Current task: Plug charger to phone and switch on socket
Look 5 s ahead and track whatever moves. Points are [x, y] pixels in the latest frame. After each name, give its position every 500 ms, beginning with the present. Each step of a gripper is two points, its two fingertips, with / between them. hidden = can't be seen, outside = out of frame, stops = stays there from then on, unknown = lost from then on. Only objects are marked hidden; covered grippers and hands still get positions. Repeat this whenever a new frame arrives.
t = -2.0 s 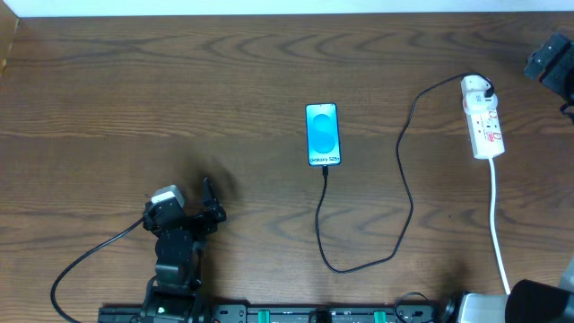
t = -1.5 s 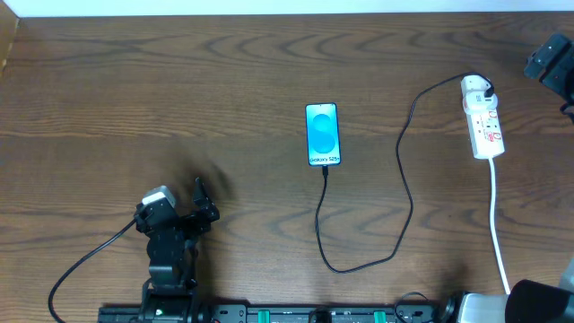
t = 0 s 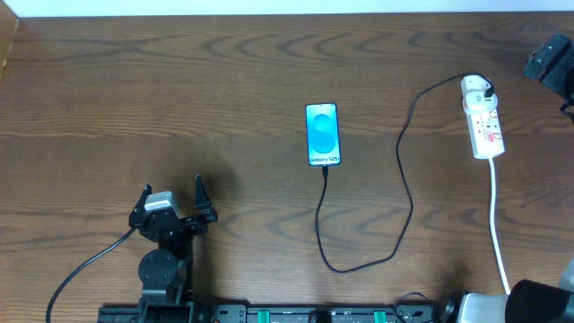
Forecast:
right gripper: [526, 70]/[529, 62] [526, 70]/[529, 62] [526, 70]/[529, 62] [526, 72]/[529, 64] [488, 97]/[494, 91] [474, 127]/[499, 126] [460, 156]/[504, 162] [451, 174]/[507, 183] stops

